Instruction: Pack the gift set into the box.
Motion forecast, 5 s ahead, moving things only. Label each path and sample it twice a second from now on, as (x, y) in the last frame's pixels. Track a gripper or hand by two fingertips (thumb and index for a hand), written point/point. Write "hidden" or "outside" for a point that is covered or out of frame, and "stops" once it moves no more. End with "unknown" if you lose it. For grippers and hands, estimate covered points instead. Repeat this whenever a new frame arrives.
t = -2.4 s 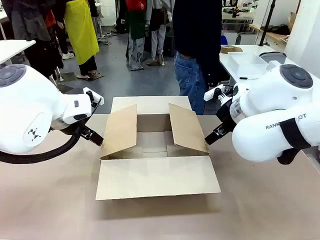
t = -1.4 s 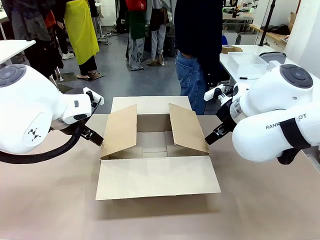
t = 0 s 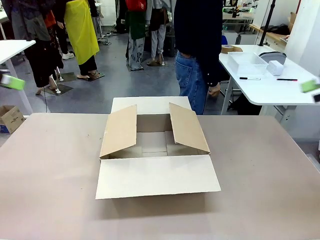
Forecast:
white marker with black cap: (250, 79) (250, 79) (250, 79) (250, 72) (250, 66) (247, 71) stops
black pen with red tip: (287, 79) (287, 79) (287, 79) (287, 79) (287, 79) hidden hidden hidden hidden (264, 56) (257, 61)
hand on the left: (219, 92)/(216, 96) (242, 80)/(246, 82) (256, 75)/(263, 75) (254, 70)/(260, 70) (252, 63)/(256, 64) (252, 66)/(257, 67) (259, 61)/(265, 61) (261, 59)/(267, 59) (262, 57)/(267, 57) (262, 57)/(266, 57) (255, 61)/(259, 62)
robot's left gripper: (25, 87)/(15, 84) outside outside outside (28, 108)/(28, 122) (61, 110)/(57, 122) (105, 98)/(85, 102) (134, 110)/(110, 107) (136, 117)/(109, 114) (147, 122)/(122, 122) (145, 123)/(121, 121)
robot's right gripper: (309, 98)/(297, 88) outside outside outside (287, 123)/(273, 102) (258, 124)/(241, 108) (265, 123)/(249, 106) stops

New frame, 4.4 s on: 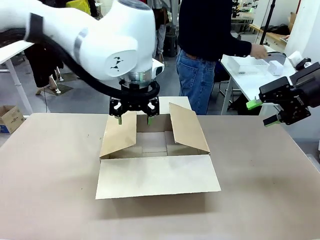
black pen with red tip: (266, 55) (258, 60) (251, 66) (247, 69) hidden hidden hidden hidden hidden hidden hidden
small white box: (275, 68) (275, 68) (275, 68) (276, 68) (277, 66) (274, 61) (255, 53) (245, 67) hidden hidden hidden
hand on the left: (263, 56)/(267, 56) (256, 60)/(261, 61) (249, 64)/(254, 65) (250, 66)/(256, 67) (263, 64)/(272, 64) (270, 58)/(282, 57) (257, 52)/(269, 50) (250, 64)/(258, 64) outside outside outside
robot's left gripper: (148, 122)/(122, 122) (144, 122)/(120, 121) (134, 125)/(110, 121) (128, 117)/(103, 114) (102, 118)/(74, 118) (83, 125)/(55, 129) (85, 128)/(57, 133) stops
robot's right gripper: (264, 124)/(248, 107) (264, 124)/(248, 107) (264, 124)/(248, 107) (264, 124)/(248, 107) (264, 124)/(248, 107) (264, 124)/(248, 107) (264, 124)/(248, 107) (226, 122)/(202, 110) (192, 124)/(162, 124) (191, 122)/(164, 125) (190, 127)/(166, 130)

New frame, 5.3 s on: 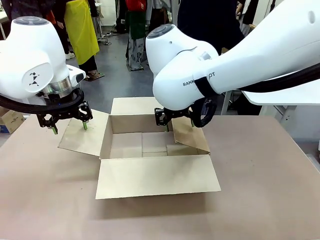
brown cardboard box: (156, 148) (156, 149) (156, 148) (157, 146) (157, 143) stops
white plastic basket: hidden hidden hidden hidden hidden (227, 54) (222, 62) (215, 65) (206, 59) (194, 62) (182, 68)
small white box: hidden hidden hidden hidden hidden (219, 53) (208, 62) (197, 64) (186, 56) (177, 58) (164, 62)
grey pouch with black zipper: hidden hidden hidden hidden hidden (234, 49) (226, 57) (218, 60) (209, 55) (199, 58) (189, 62)
hand on the left: outside outside outside outside outside (218, 52)/(215, 57) (201, 57)/(201, 64) (187, 57)/(188, 65) (176, 49)/(175, 58) (169, 50)/(165, 57) (156, 53)/(148, 57)
hand on the right: outside outside outside outside outside (229, 41)/(241, 43) (232, 50)/(240, 52) (231, 53)/(237, 56) (225, 49)/(230, 52) (219, 55)/(226, 57) (213, 60)/(219, 65)
robot's right gripper: (192, 125)/(168, 129) (206, 115)/(181, 120) (229, 117)/(203, 119) (241, 130)/(214, 124) (237, 131)/(211, 125) (237, 130)/(212, 123) (245, 125)/(220, 117) (257, 133)/(231, 123) (255, 144)/(230, 135) (256, 140)/(231, 131) (256, 140)/(231, 131)

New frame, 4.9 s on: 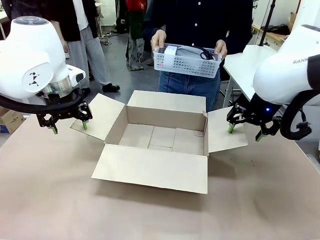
white plastic basket: (187, 61) (163, 94) (159, 131) (159, 133) (158, 134) (158, 134) (158, 134) (158, 134) (158, 134) (158, 134) hidden
small white box: (170, 56) (143, 86) (140, 125) (140, 129) (140, 131) (140, 131) (140, 131) (140, 131) hidden hidden hidden
grey pouch with black zipper: (193, 56) (171, 89) (169, 128) (169, 133) (169, 135) (169, 135) (169, 135) (169, 135) (169, 135) (169, 135) hidden
hand on the left: (162, 47)/(154, 52) (134, 75)/(123, 77) (131, 113)/(121, 119) (145, 100)/(136, 104) (147, 92)/(141, 96) (134, 94)/(127, 97) (120, 95)/(114, 99) (112, 91)/(114, 99) (126, 111)/(127, 118) (121, 136)/(94, 155) (126, 131)/(119, 136)
hand on the right: (216, 53)/(222, 58) (202, 86)/(209, 93) (198, 118)/(203, 130) (200, 107)/(205, 116) (205, 101)/(211, 108) (217, 101)/(223, 109) (228, 101)/(235, 110) (216, 103)/(215, 115) (200, 111)/(200, 118) (201, 115)/(202, 119) (179, 114)/(192, 113)
robot's left gripper: (84, 127)/(57, 132) (84, 127)/(57, 132) (84, 127)/(57, 132) (84, 127)/(57, 132) (84, 127)/(57, 132) (76, 113)/(51, 121) outside (4, 107)/outside (3, 110)/outside stops
robot's right gripper: (256, 140)/(231, 131) (256, 140)/(231, 131) (256, 140)/(231, 131) (256, 140)/(231, 131) (256, 140)/(231, 131) (270, 121)/(250, 105) outside outside stops

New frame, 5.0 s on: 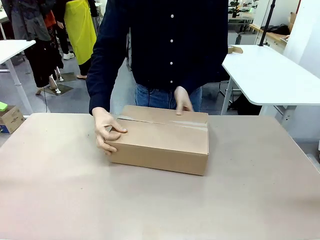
brown cardboard box: (158, 140) (158, 146) stops
hand on the left: (126, 131)/(119, 136) (138, 111)/(122, 123) (140, 111)/(123, 122) (140, 111)/(123, 122) (140, 111)/(124, 122) (140, 110)/(124, 121) (139, 110)/(124, 120) (139, 110)/(124, 120) (139, 110)/(124, 119) (139, 110)/(124, 119) (151, 108)/(138, 115)
hand on the right: (179, 114)/(192, 113) (178, 122)/(193, 135) (179, 119)/(192, 133) (179, 112)/(190, 124) (178, 109)/(189, 120) (178, 109)/(189, 120) (178, 109)/(190, 120) (178, 109)/(190, 118) (178, 109)/(190, 117) (178, 109)/(190, 117) (185, 103)/(195, 110)
robot's left gripper: (3, 110)/outside (3, 110)/outside (3, 110)/outside (67, 108)/(63, 112) (87, 112)/(82, 110) (120, 89)/(112, 82) (127, 102)/(127, 91) (140, 136)/(143, 119) (140, 141)/(144, 124) stops
robot's right gripper: outside outside outside (250, 131)/(249, 117) (227, 131)/(226, 124) (192, 103)/(190, 107) (177, 97)/(180, 105) (170, 117)/(175, 133) (168, 127)/(172, 142) (173, 127)/(175, 141) (175, 126)/(176, 140)

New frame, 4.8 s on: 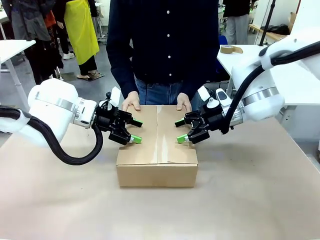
brown packing tape roll: (227, 49) (227, 49) (227, 49) (229, 48) (219, 48) (187, 53) (179, 64) (171, 76) (164, 87) (162, 93) (161, 92)
hand on the left: (139, 110)/(124, 119) (168, 104)/(160, 110) (192, 94)/(188, 99) (204, 76)/(201, 81) (201, 60)/(199, 67) (179, 47)/(182, 59) (172, 85)/(172, 94) (165, 123)/(161, 129) (160, 158)/(153, 162) (162, 178)/(155, 181) (175, 168)/(161, 177)
hand on the right: (178, 109)/(190, 117) (195, 94)/(202, 99) (212, 69)/(217, 72) (224, 45)/(231, 44) (218, 43)/(224, 44) (190, 48)/(195, 54) (181, 59)/(186, 67) (171, 70)/(177, 80) (163, 81)/(169, 91) (161, 89)/(168, 97) (160, 89)/(168, 97)

